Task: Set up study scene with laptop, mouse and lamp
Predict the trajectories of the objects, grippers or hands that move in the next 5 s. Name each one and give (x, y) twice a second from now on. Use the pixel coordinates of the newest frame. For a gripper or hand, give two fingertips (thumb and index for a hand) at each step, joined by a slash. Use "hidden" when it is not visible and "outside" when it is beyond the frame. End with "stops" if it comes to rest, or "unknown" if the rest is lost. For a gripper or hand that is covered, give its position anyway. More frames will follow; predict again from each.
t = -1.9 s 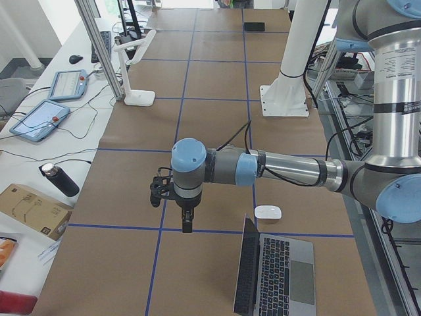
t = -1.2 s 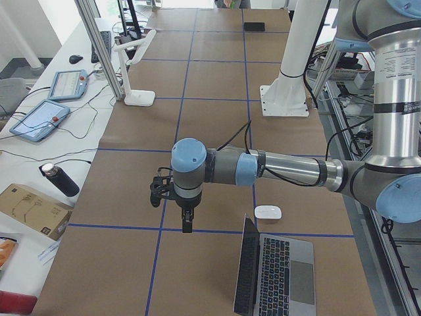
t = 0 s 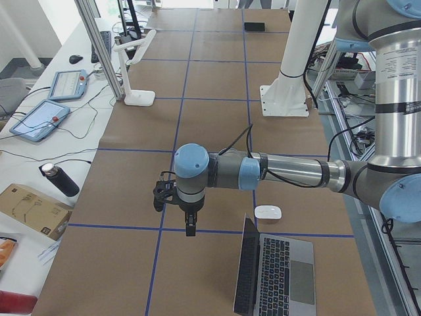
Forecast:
grey laptop: (273, 274) (273, 274) (273, 274) (273, 274) (273, 274) (273, 274) (273, 274) (273, 274) (273, 274) (273, 274) (265, 270)
robot's left gripper: (191, 232)/(192, 207) (189, 226)/(190, 201) (200, 235)/(199, 210) (225, 248)/(211, 225) (243, 253)/(220, 237) (246, 253)/(220, 242) (250, 266)/(224, 256) (252, 272)/(228, 263) (250, 273)/(233, 266) (244, 270)/(240, 269) (241, 260)/(238, 259)

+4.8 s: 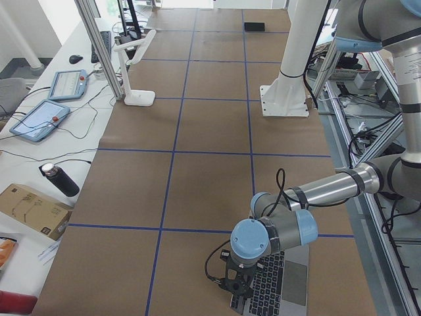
grey laptop: (270, 274) (258, 265) (246, 256) (233, 243) (219, 226) (207, 200) (198, 167) (197, 147) (201, 133) (205, 119) (207, 112)
robot's left gripper: (242, 267)/(239, 265) (238, 250)/(236, 249) (228, 243)/(226, 242) (212, 228)/(211, 227) (197, 211)/(196, 210) (182, 177)/(181, 177) (176, 142)/(174, 142) (179, 114)/(178, 114) (188, 100)/(187, 100) (189, 96)/(188, 96) (186, 91)/(185, 92)

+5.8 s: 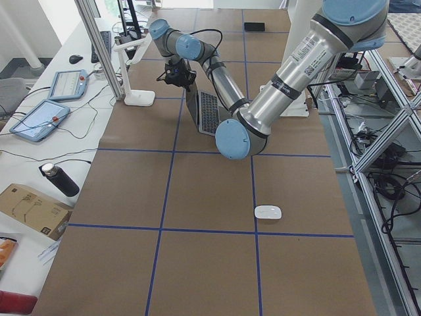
grey laptop: (208, 109) (206, 109) (204, 109) (201, 110) (199, 110) (198, 111) stops
robot's left gripper: (190, 91)/(189, 91) (187, 92)/(186, 92) (184, 93)/(183, 93) (179, 93)/(178, 93) (176, 93)/(175, 93) (176, 93)/(175, 93) (177, 95)/(176, 95) (180, 95)/(174, 95) (184, 92)/(168, 93) (178, 90)/(161, 90) (178, 95)/(161, 91)

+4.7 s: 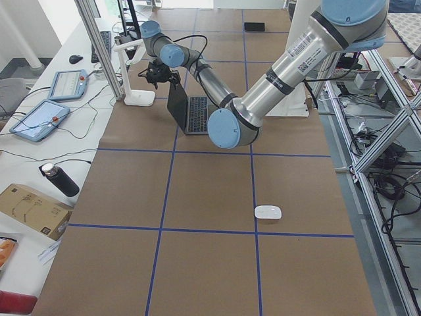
white chair: hidden hidden hidden hidden hidden hidden hidden (348, 60) (353, 63) (358, 66) (360, 74)
robot's left gripper: (175, 90)/(158, 89) (180, 99)/(163, 93) (185, 111)/(173, 100) (186, 119)/(178, 106) (185, 118)/(179, 103) (184, 123)/(183, 108) (184, 122)/(184, 107) (184, 120)/(183, 105) (182, 118)/(182, 103) stops
robot's right gripper: outside outside (212, 0)/outside (220, 8)/(220, 4) (232, 13)/(230, 11) (237, 18)/(234, 16) (241, 20)/(237, 20) (244, 22)/(238, 23) stops

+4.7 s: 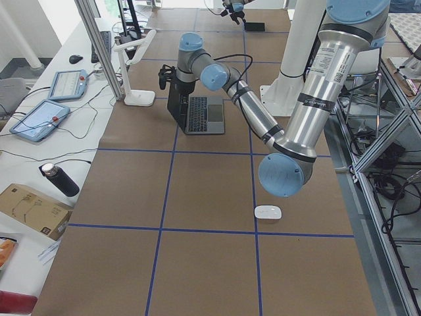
white chair: (360, 67) (360, 78) (358, 94) (355, 112) (354, 111) (353, 112) (353, 115) (354, 128) (355, 140) (356, 153) (357, 160)
hand on the left: outside outside outside (360, 68)/(356, 72) (357, 64)/(353, 68) (356, 63)/(353, 67) (358, 64)/(354, 68) (366, 87)/(362, 92) (374, 110)/(371, 116) (382, 133)/(380, 139) (380, 149)/(379, 156)

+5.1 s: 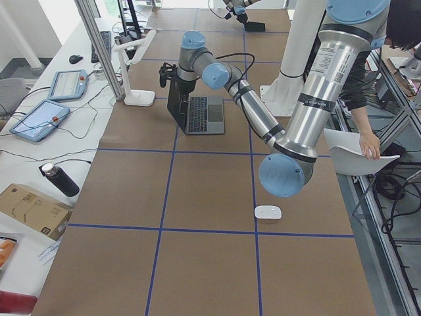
black mouse pad: (255, 27) (255, 26) (249, 23) (243, 20) (236, 17) (228, 14) (222, 25) (218, 40) (215, 52) (213, 61) (209, 69)
white chair: (357, 161) (357, 161) (356, 157) (356, 153) stops
hand on the left: (380, 151)/(378, 159) (357, 130)/(353, 136) (351, 125)/(347, 130) (347, 120)/(343, 126) (345, 118)/(341, 123) outside outside (320, 63)/(314, 68) (319, 58)/(314, 64) (318, 49)/(314, 56) outside
robot's left gripper: (181, 116)/(181, 101) (181, 116)/(182, 101) (181, 117)/(182, 102) (182, 118)/(182, 103) (183, 121)/(183, 107) (184, 124)/(184, 110) (183, 129)/(182, 114) (182, 129)/(181, 114) (180, 130)/(179, 115) (179, 131)/(178, 116) (178, 134)/(177, 119)
robot's right gripper: (249, 26)/(247, 27) (249, 26)/(249, 26) (246, 23)/(246, 23) (242, 17)/(242, 17) (236, 11)/(236, 11) (226, 8)/(226, 8) (219, 19)/(219, 19) (217, 35)/(216, 35) (211, 51)/(211, 51) (208, 59)/(208, 59) (204, 68)/(204, 68)

